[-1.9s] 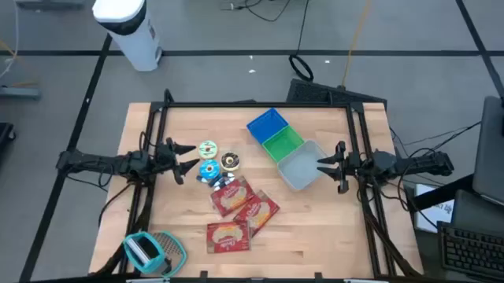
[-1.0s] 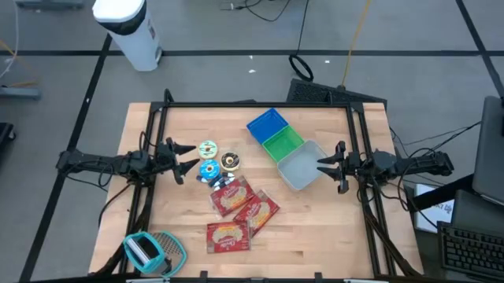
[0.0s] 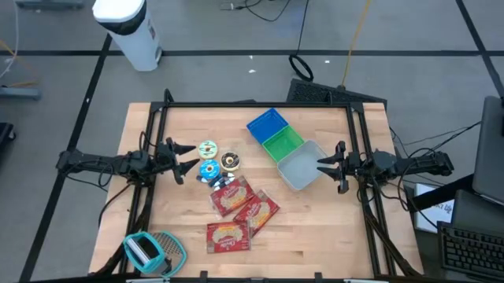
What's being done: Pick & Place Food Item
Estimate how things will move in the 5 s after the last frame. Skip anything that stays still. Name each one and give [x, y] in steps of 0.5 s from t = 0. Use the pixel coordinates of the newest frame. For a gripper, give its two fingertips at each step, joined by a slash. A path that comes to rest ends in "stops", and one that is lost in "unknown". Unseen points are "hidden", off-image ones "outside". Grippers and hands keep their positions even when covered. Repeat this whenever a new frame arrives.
pale green toy donut: [208, 149] [208, 149] [208, 149] [208, 149] [208, 149] [208, 149] [208, 149] [208, 149] [208, 149] [211, 147] [225, 134]
robot's left gripper: [197, 148]/[200, 160] [197, 148]/[200, 160] [197, 148]/[200, 160] [197, 148]/[200, 160] [196, 147]/[199, 158] [189, 136]/[194, 143] [192, 142]/[199, 149] [196, 140]/[205, 146] [199, 143]/[208, 149] [204, 146]/[209, 149] [219, 131]/[222, 133]

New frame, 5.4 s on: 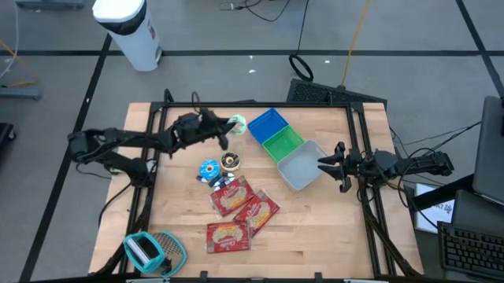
pale green toy donut: [237, 124] [266, 115] [275, 113] [267, 113] [264, 116] [266, 123] [268, 130] [269, 135] [271, 140] [272, 131] [274, 121]
robot's left gripper: [236, 119]/[238, 122] [272, 109]/[273, 112] [270, 105]/[273, 108] [267, 108]/[269, 111] [261, 114]/[262, 116] [262, 113]/[263, 116] [268, 125]/[269, 129] [271, 133]/[272, 137] [270, 133]/[272, 139] [259, 124]/[265, 140] [242, 127]/[246, 142]
robot's right gripper: [318, 167]/[317, 162] [318, 162]/[318, 157] [317, 163]/[318, 158] [317, 163]/[317, 158] [317, 164]/[317, 159] [317, 162]/[317, 157] [309, 142]/[312, 138] [274, 142]/[279, 133] [273, 141]/[276, 136] [275, 139]/[276, 138] [276, 112]/[276, 111]

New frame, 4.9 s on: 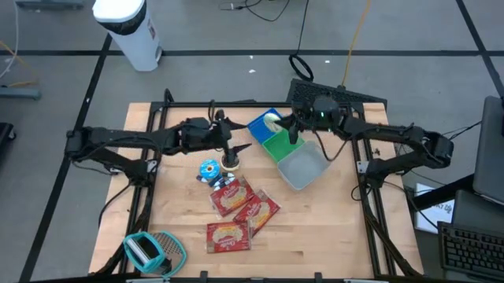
robot's left gripper: [246, 127]/[250, 143] [231, 125]/[237, 140] [231, 126]/[237, 140] [231, 127]/[237, 141] [231, 127]/[237, 140] [231, 127]/[237, 140] [231, 127]/[237, 140] [231, 127]/[237, 141] [231, 127]/[237, 141] [231, 128]/[237, 142] [212, 149]/[220, 158]
robot's right gripper: [276, 119]/[276, 118] [274, 114]/[274, 113] [274, 117]/[275, 117] [276, 115]/[277, 115] [275, 116]/[277, 115] [277, 114]/[278, 114] [277, 115]/[282, 113] [278, 115]/[283, 111] [278, 112]/[283, 108] [281, 108]/[286, 104] [278, 127]/[282, 121]

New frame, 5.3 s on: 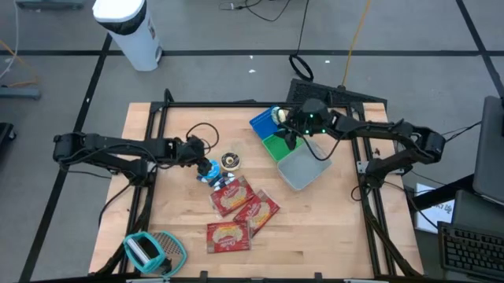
blue toy donut: [209, 169] [209, 169] [209, 169] [220, 158] [234, 146] [240, 140] [240, 137] [239, 136] [239, 136] [240, 140] [247, 141]
robot's left gripper: [199, 154]/[209, 162] [198, 162]/[208, 169] [203, 165]/[208, 170] [212, 158]/[214, 160] [235, 139]/[236, 142] [238, 135]/[239, 138] [237, 130]/[239, 133] [237, 130]/[238, 133] [237, 130]/[238, 133] [238, 132]/[241, 139] [236, 125]/[243, 141]
robot's right gripper: [274, 133]/[277, 126] [274, 134]/[277, 128] [274, 134]/[277, 128] [268, 137]/[270, 130] [259, 141]/[262, 135] [252, 141]/[254, 135] [244, 143]/[246, 135] [242, 140]/[245, 134] [242, 141]/[243, 137] [243, 141]/[243, 139] [252, 143]/[252, 142]

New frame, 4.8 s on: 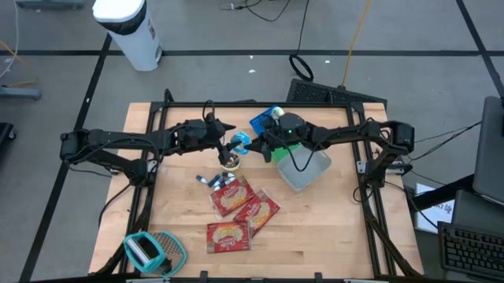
blue toy donut: [241, 142] [255, 125] [271, 106] [272, 112] [274, 118] [275, 118] [275, 117] stops
robot's right gripper: [246, 147]/[246, 146] [259, 126]/[259, 125] [272, 111]/[273, 110] [272, 120]/[273, 119] [274, 122]/[275, 121] [274, 123]/[276, 121] [275, 120]/[280, 115] [278, 118]/[283, 112] [281, 114]/[286, 109] stops

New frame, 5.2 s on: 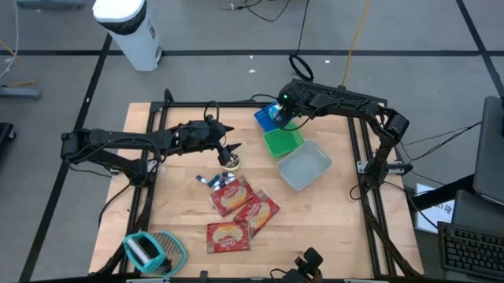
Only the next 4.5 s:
chocolate toy donut: [230, 161] [230, 161] [230, 161] [230, 161] [236, 157] [247, 146] [252, 135] [257, 126] stops
robot's left gripper: [234, 129]/[241, 143] [229, 134]/[236, 148] [219, 147]/[228, 158] [221, 152]/[230, 163] [225, 156]/[230, 161] [249, 137]/[251, 140] [255, 126]/[257, 129] [251, 121]/[254, 124] [251, 120]/[254, 123] [253, 124]/[256, 128]
robot's right gripper: [282, 111]/[287, 106] [284, 113]/[289, 107] [283, 121]/[287, 115] [283, 127]/[287, 122] [281, 127]/[285, 122] [272, 134]/[275, 128] [260, 141]/[263, 134] [260, 133]/[263, 127] stops

